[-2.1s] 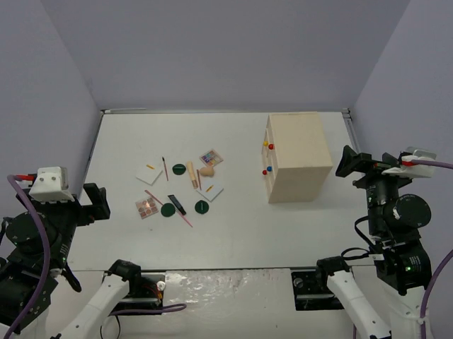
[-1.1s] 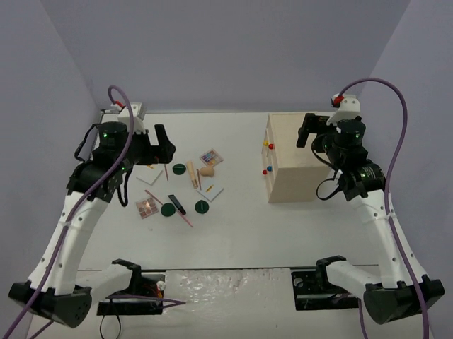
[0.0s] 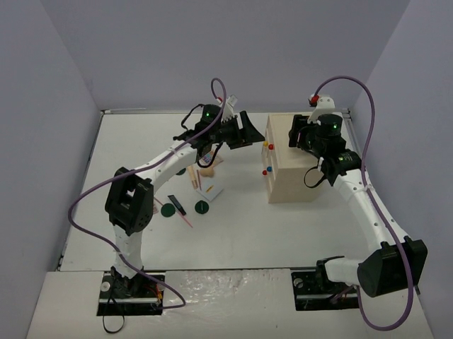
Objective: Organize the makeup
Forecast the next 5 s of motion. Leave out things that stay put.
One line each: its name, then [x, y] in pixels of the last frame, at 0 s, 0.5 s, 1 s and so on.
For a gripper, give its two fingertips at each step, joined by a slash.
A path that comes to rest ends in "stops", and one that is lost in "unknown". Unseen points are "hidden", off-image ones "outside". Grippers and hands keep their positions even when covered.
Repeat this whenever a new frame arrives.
wide drawer with red knob: [299, 143] [299, 143] [299, 143] [300, 144] [298, 144] [292, 144] [286, 145] [280, 146] [278, 145] [279, 142] [280, 141]
robot's left gripper: [255, 143]/[264, 140] [266, 148]/[273, 145] [269, 149]/[273, 147] [272, 149]/[275, 148] [274, 149]/[275, 149] [264, 149]/[265, 149] [256, 151]/[257, 151] [251, 150]/[252, 150] [245, 150]/[246, 150] [229, 150]/[231, 149] [188, 132]/[210, 132]
robot's right gripper: [291, 133]/[305, 133] [288, 136]/[306, 136] [288, 136]/[305, 135] [287, 136]/[304, 135] [287, 136]/[304, 135] [287, 135]/[305, 135] [289, 134]/[308, 134] [297, 131]/[315, 133] [297, 131]/[315, 133] [298, 130]/[317, 133] [289, 136]/[310, 135]

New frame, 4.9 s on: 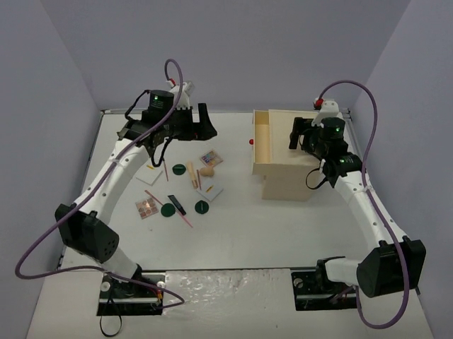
robot's left gripper: [197, 132]/[215, 133] [135, 148]/[163, 149] [103, 172]/[132, 167] [99, 175]/[129, 168] [100, 175]/[130, 168] [100, 175]/[129, 168] [102, 175]/[131, 169] [104, 175]/[133, 169] [104, 175]/[133, 169] [95, 176]/[125, 168] [92, 176]/[122, 167]
robot's right gripper: [292, 136]/[313, 136] [252, 133]/[271, 128] [198, 168]/[208, 161] [190, 177]/[196, 174] [190, 179]/[195, 177] [193, 174]/[195, 173] [239, 118]/[242, 118] [260, 137]/[263, 137] [250, 137]/[263, 137] [184, 184]/[193, 175] [177, 204]/[182, 199]

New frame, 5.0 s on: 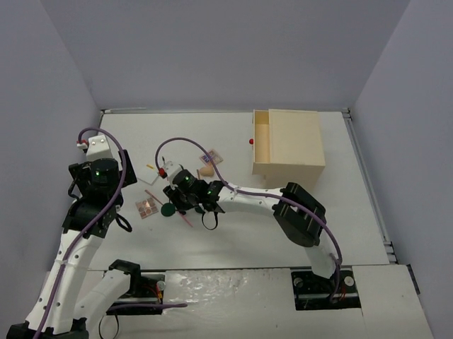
wide drawer with red knob: [280, 141] [280, 141] [280, 141] [280, 141] [280, 141] [280, 141] [280, 141] [280, 141] [288, 141] [294, 141] [294, 141]
black makeup tube: [177, 205] [182, 200] [216, 166] [250, 131] [256, 143] [259, 150] [260, 150] [260, 150] hidden hidden hidden
robot's left gripper: [92, 176]/[122, 167] [94, 176]/[123, 167] [96, 175]/[125, 167] [103, 174]/[132, 167] [106, 173]/[134, 167] [120, 169]/[148, 165] [176, 131]/[201, 135] [212, 130]/[234, 136] [234, 132]/[254, 140] [245, 133]/[266, 141] [229, 127]/[252, 132]
robot's right gripper: [177, 202]/[182, 197] [178, 207]/[182, 203] [186, 197]/[187, 196] [243, 125]/[245, 125] [262, 136]/[264, 136] [262, 132]/[278, 135] [320, 117]/[342, 127] [299, 128]/[318, 134] [296, 128]/[314, 134] [295, 129]/[313, 134] [300, 123]/[321, 127]

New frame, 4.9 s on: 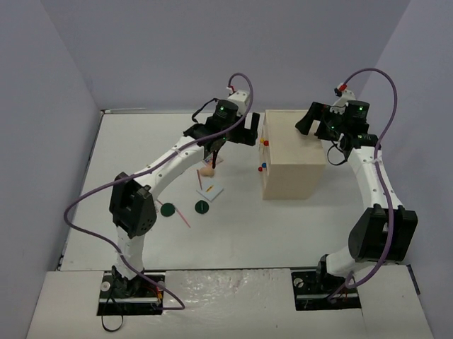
robot's left gripper: [234, 129]/[256, 135] [224, 136]/[243, 135] [243, 142]/[251, 138] [252, 140]/[256, 136] [255, 144]/[257, 140] [259, 137]/[261, 134] [261, 137]/[263, 134] [260, 137]/[262, 134] [258, 136]/[261, 132] [252, 137]/[254, 134] [258, 139]/[260, 136]
robot's right gripper: [297, 126]/[318, 130] [292, 115]/[316, 114] [272, 126]/[294, 121] [267, 131]/[289, 125] stops

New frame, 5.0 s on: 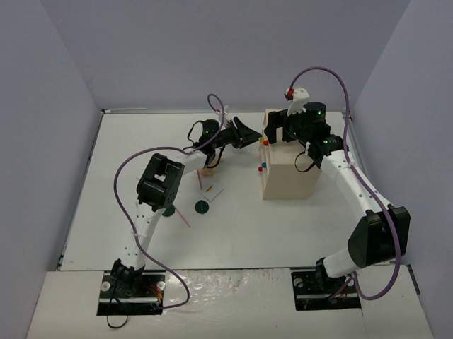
small drawer with yellow knob: [283, 140] [283, 140] [283, 140] [282, 140] [279, 141] [270, 141] [263, 142] [260, 142] [257, 142] stops
robot's left gripper: [258, 139]/[260, 136] [261, 141]/[262, 139] [262, 140]/[263, 139] [261, 140]/[261, 139] [256, 141]/[257, 140] [245, 142]/[246, 141] [240, 143]/[240, 142] [235, 143]/[236, 142] [231, 143]/[232, 142] [220, 143]/[229, 138] [181, 125]/[200, 125]
robot's right gripper: [266, 131]/[288, 125] [266, 131]/[288, 125] [266, 131]/[288, 125] [267, 131]/[289, 125] [268, 134]/[292, 127] [269, 133]/[294, 128] [269, 133]/[294, 128] [269, 133]/[294, 127] [268, 133]/[293, 127] [268, 134]/[292, 127] [257, 136]/[281, 125]

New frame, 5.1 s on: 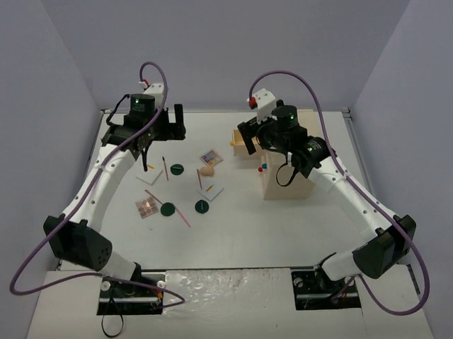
beige makeup sponge: [207, 172] [207, 172] hidden hidden hidden hidden hidden hidden hidden [248, 141] [248, 141]
robot's left gripper: [161, 129]/[185, 130] [117, 153]/[146, 151] [115, 159]/[144, 156] [115, 158]/[144, 155] [113, 157]/[142, 154] [111, 157]/[140, 154] [111, 157]/[140, 153] [111, 157]/[140, 153] [111, 157]/[140, 153] [107, 157]/[136, 153] [101, 158]/[131, 152]
robot's right gripper: [245, 139]/[268, 125] [207, 166]/[214, 156] [202, 175]/[206, 169] [204, 174]/[206, 170] [205, 169]/[206, 168] [205, 164]/[205, 164] [218, 131]/[218, 131] [251, 137]/[251, 137] [244, 134]/[253, 130] [200, 177]/[211, 165] [200, 215]/[207, 204]

